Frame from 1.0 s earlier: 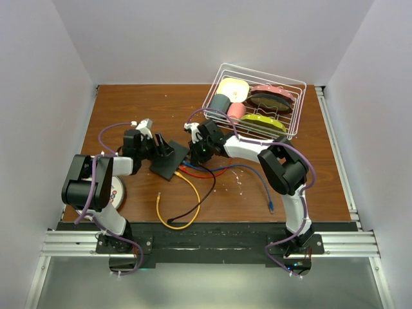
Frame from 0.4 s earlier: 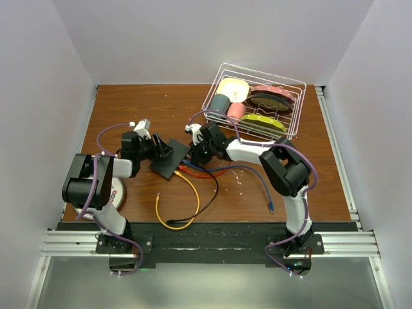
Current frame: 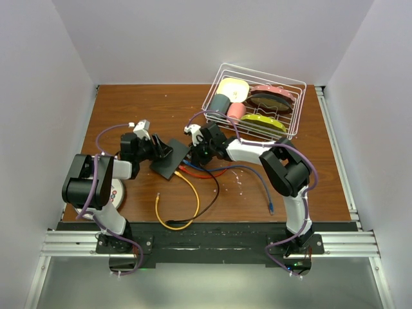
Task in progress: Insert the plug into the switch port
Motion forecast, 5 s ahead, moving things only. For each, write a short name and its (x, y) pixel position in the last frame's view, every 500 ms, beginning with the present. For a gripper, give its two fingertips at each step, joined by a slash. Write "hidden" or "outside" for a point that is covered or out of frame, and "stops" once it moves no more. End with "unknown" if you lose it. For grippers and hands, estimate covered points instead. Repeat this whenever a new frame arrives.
black network switch: (170, 158) (172, 160) (176, 162) (178, 162) (179, 161) (179, 160) (177, 161) stops
black cable with plug: (214, 198) (218, 200) (222, 200) (224, 197) (226, 194) (227, 194) (223, 197) (220, 197) stops
yellow ethernet cable: (191, 221) (194, 221) (199, 223) (203, 222) (207, 221) (207, 221) (199, 222) stops
blue ethernet cable: (242, 166) (245, 167) (249, 167) (251, 165) (253, 164) (253, 164) (250, 171) (248, 175) stops
red ethernet cable: (224, 172) (228, 171) (233, 171) (236, 169) stops
robot's left gripper: (165, 149)/(173, 149) (167, 150)/(174, 149) (171, 153)/(180, 154) (173, 154)/(181, 154) (174, 153)/(181, 153) (175, 152)/(182, 153) (175, 149)/(185, 150) (174, 149)/(183, 149) stops
robot's right gripper: (192, 164)/(193, 164) (196, 164)/(196, 164) (201, 166)/(201, 165) (203, 164)/(204, 163) (205, 162)/(205, 161) (205, 161)/(205, 160) (202, 164)/(202, 164) (200, 163)/(201, 162) stops

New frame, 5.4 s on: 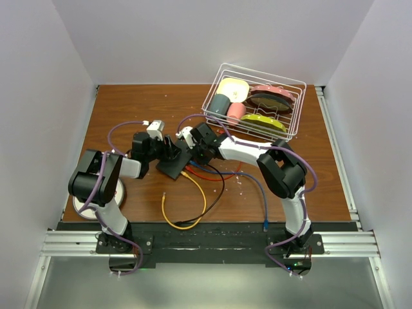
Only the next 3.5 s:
robot's left gripper: (174, 149)/(182, 151) (176, 148)/(184, 150) (177, 146)/(186, 148) (172, 149)/(186, 150) (162, 140)/(179, 140) (155, 127)/(174, 127) (151, 125)/(170, 125) (151, 125)/(170, 125)
robot's right gripper: (198, 161)/(198, 161) (199, 161)/(200, 160) (201, 161)/(202, 161) (194, 159)/(197, 156) (185, 148)/(196, 137) (185, 130)/(205, 116) (206, 128)/(228, 115) (206, 128)/(229, 115)

